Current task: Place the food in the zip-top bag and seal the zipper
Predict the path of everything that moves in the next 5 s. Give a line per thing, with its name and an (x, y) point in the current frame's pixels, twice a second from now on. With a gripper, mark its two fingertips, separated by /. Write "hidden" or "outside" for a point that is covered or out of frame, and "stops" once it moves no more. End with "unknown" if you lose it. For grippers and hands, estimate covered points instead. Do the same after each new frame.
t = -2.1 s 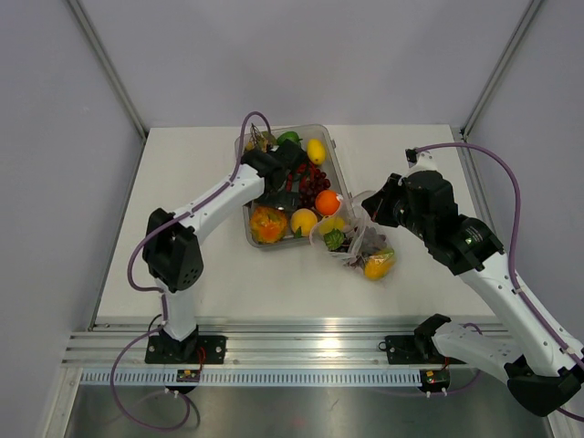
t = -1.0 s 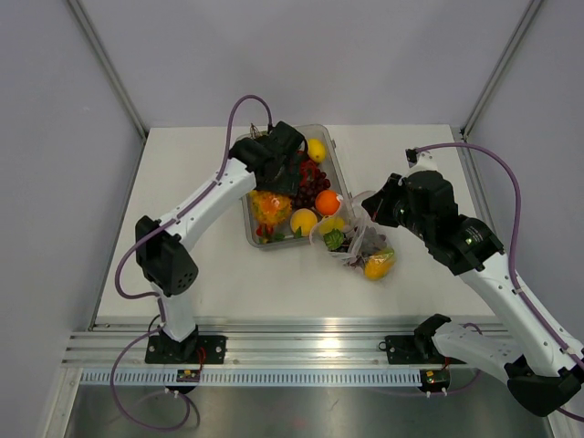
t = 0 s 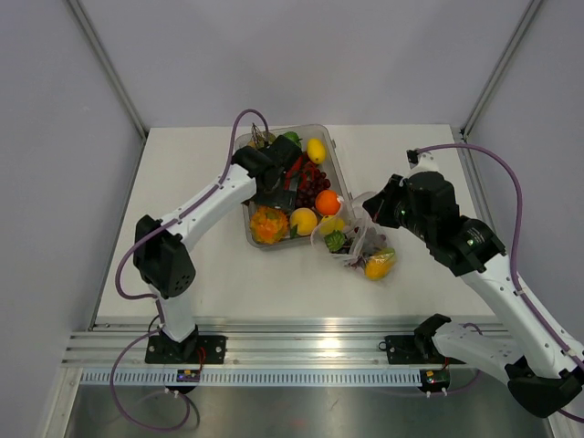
toy pineapple: (272, 217) (273, 218) (272, 219) (274, 208) (283, 185) (286, 206) (276, 213) (276, 213) (276, 214) (269, 191) (279, 175)
robot's left gripper: (250, 204)/(282, 209) (256, 213)/(287, 218) (257, 212)/(284, 217) (259, 199)/(288, 203) (268, 175)/(298, 179) (270, 199)/(300, 204) (272, 162)/(306, 166) (276, 197)/(301, 206) (283, 197)/(283, 197) (275, 167)/(275, 167) (274, 145)/(274, 145)
robot's right gripper: (366, 203)/(366, 203) (366, 204)/(366, 204) (366, 204)/(366, 204) (366, 204)/(366, 204) (366, 204)/(366, 204) (367, 204)/(367, 204) (367, 204)/(367, 204) (369, 205)/(369, 205) (369, 205)/(369, 205) (362, 204)/(362, 204) (348, 201)/(348, 201)

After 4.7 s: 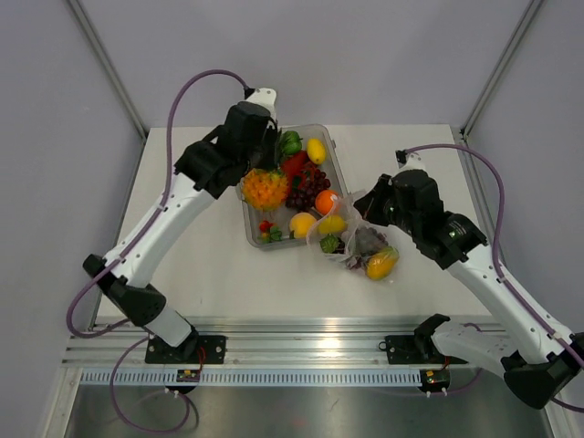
toy pineapple: (266, 177) (285, 174) (299, 183) (303, 187) (300, 188) (305, 199) (303, 200) (298, 199) (296, 202) (297, 206) (297, 211)
clear zip-top bag: (351, 237) (347, 235) (343, 237) (341, 237) (339, 235) (341, 235) (339, 233) (335, 232) (332, 235) (330, 239) (329, 244)
yellow-green mango: (382, 263) (381, 263) (376, 262) (372, 261) (371, 261) (371, 260) (367, 263) (362, 265) (357, 269) (351, 274) (345, 280)
dark purple grape bunch: (368, 245) (362, 246) (358, 245) (354, 244) (353, 244) (353, 244) (350, 245) (346, 247) (342, 250) (338, 254) (334, 258)
robot's left gripper: (272, 151)/(272, 151) (280, 147)/(280, 147) (294, 158)/(294, 158) (291, 162)/(291, 162) (281, 161)/(281, 161) (293, 175)/(293, 175) (290, 172)/(290, 172) (288, 172)/(288, 172) (279, 170)/(279, 170) (280, 173)/(280, 173) (289, 181)/(289, 181)
robot's right gripper: (357, 203)/(357, 203) (342, 199)/(342, 199) (333, 189)/(333, 189) (331, 186)/(331, 186) (328, 185)/(328, 185) (328, 184)/(328, 184) (324, 181)/(324, 181) (317, 177)/(317, 177) (313, 179)/(313, 179) (305, 182)/(305, 182) (309, 188)/(314, 191)

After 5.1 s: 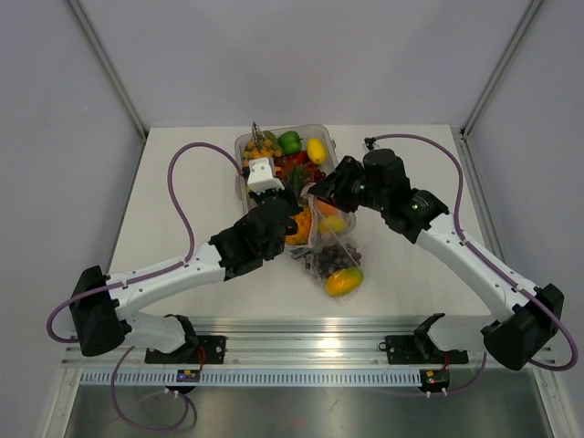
toy pineapple: (297, 212) (298, 213) (298, 213) (299, 212) (299, 211) (295, 209) (283, 206) (281, 206) (287, 213) (295, 208) (298, 206)
robot's left gripper: (290, 182)/(290, 182) (290, 183)/(290, 183) (291, 183)/(291, 183) (292, 183)/(292, 183) (294, 181)/(294, 181) (289, 178)/(289, 178) (265, 179)/(265, 179) (269, 183)/(269, 183) (273, 195)/(273, 195) (297, 192)/(299, 191) (275, 197)/(302, 193)
robot's right gripper: (310, 190)/(318, 196) (312, 218)/(326, 221) (311, 226)/(321, 227) (316, 226)/(316, 226) (308, 224)/(308, 224) (308, 223)/(308, 223) (300, 223)/(300, 223) (297, 218)/(297, 218) (293, 209)/(293, 209) (308, 197)/(308, 197) (317, 199)/(317, 199)

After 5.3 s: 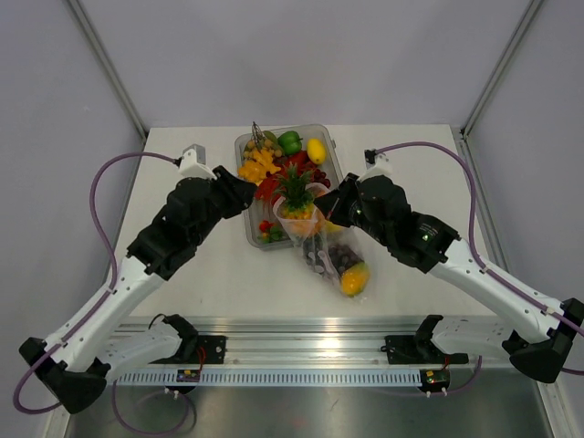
toy pineapple: (297, 206) (300, 206) (311, 206) (338, 202) (346, 212) (347, 243) (348, 245) (374, 237) (404, 223) (414, 217) (398, 232)
clear zip-top bag: (324, 240) (326, 241) (328, 237) (336, 224) (343, 220) (339, 244) (340, 245) (367, 238) (398, 221) (409, 209) (395, 221)
yellow-green mango: (355, 279) (356, 279) (350, 280) (341, 279) (348, 274) (338, 289) (339, 289) (370, 288) (401, 273) (413, 256) (412, 262)
dark purple grape bunch: (340, 257) (341, 257) (339, 256) (337, 250) (341, 246) (320, 263) (320, 264) (349, 263) (380, 250) (396, 235) hidden
robot's left gripper: (247, 190)/(256, 186) (276, 219)/(286, 213) (289, 208)/(289, 208) (312, 216)/(312, 216) (315, 190)/(315, 190) (323, 225)/(323, 225) (324, 223)/(324, 223) (342, 216)/(342, 216) (373, 235)/(373, 235) (392, 160)/(392, 160) (362, 205)/(362, 205)
robot's right gripper: (317, 200)/(317, 200) (317, 200)/(317, 200) (325, 197)/(325, 197) (354, 203)/(354, 203) (372, 193)/(372, 193) (367, 218)/(378, 222) (373, 215)/(388, 218) (393, 192)/(393, 192) (410, 217)/(410, 217) (454, 166)/(454, 166) (407, 203)/(407, 203)

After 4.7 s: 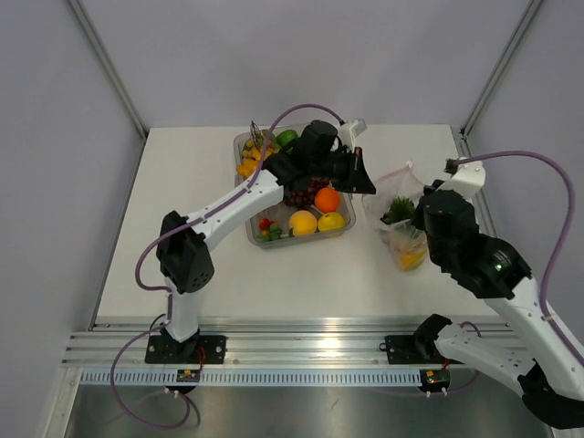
toy pineapple: (405, 228) (391, 235) (386, 236) stops
clear zip-top bag: (401, 216) (391, 224) (378, 228) (377, 229) stops
yellow pear: (331, 222) (331, 222) (331, 222) (331, 222) (331, 222) (331, 222) (329, 222) (325, 222) (317, 182) (344, 194) (360, 208)
robot's left gripper: (375, 190)/(375, 190) (357, 200)/(358, 200) (314, 183)/(333, 188) (292, 205)/(310, 207) (314, 215)/(332, 218) (317, 219)/(335, 222) (318, 217)/(334, 220) (319, 215)/(330, 217) (302, 174)/(314, 175) (329, 186)/(340, 188) (348, 198)/(358, 200)
robot's right gripper: (424, 197)/(424, 197) (403, 198)/(403, 198) (384, 194)/(384, 194) stops

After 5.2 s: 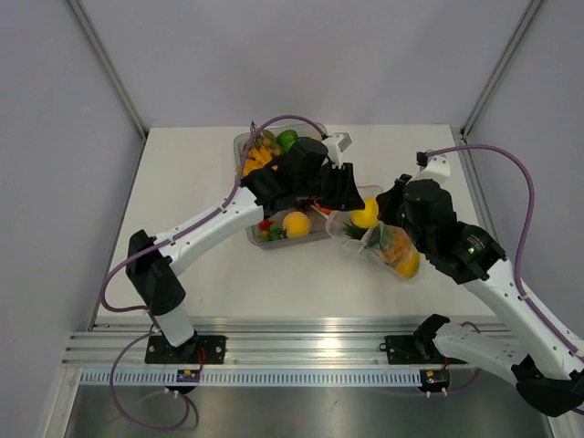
toy pineapple: (383, 241) (382, 242) (382, 244) (383, 244) (386, 237) (379, 239) (372, 244) (370, 244) (367, 246) (363, 247) (329, 249)
clear zip-top bag: (374, 232) (372, 233) (372, 233) (373, 234) (379, 223) (376, 226) (371, 234) (369, 230) (364, 226) (360, 227) (334, 233)
yellow pear: (364, 213) (363, 214) (360, 214) (361, 215) (372, 204) (377, 206) (380, 213) (381, 211) (378, 209) (374, 210) (354, 224)
yellow-green mango: (408, 264) (405, 265) (403, 266) (403, 266) (398, 266) (383, 272) (372, 277) (370, 277) (368, 278) (365, 278) (329, 273)
dark purple grape bunch: hidden hidden hidden hidden (375, 250) (364, 251) (357, 257) hidden hidden hidden (349, 262)
robot's left gripper: (353, 203)/(363, 205) (351, 204)/(376, 210) (326, 197)/(340, 203) (321, 219)/(333, 221) (346, 198)/(346, 198) (359, 195)/(359, 195) (369, 196)/(369, 196) (366, 189)/(366, 189) (343, 187)/(343, 187) (335, 187)/(335, 187) (335, 172)/(335, 172)
robot's right gripper: (380, 197)/(380, 197) (379, 197)/(379, 197) (380, 197)/(380, 197) (382, 198)/(382, 198) (405, 192)/(405, 192) (399, 201)/(399, 201) (362, 198)/(378, 199) (396, 180)/(417, 183) (410, 168)/(430, 174) (383, 156)/(395, 155) (370, 170)/(378, 164)

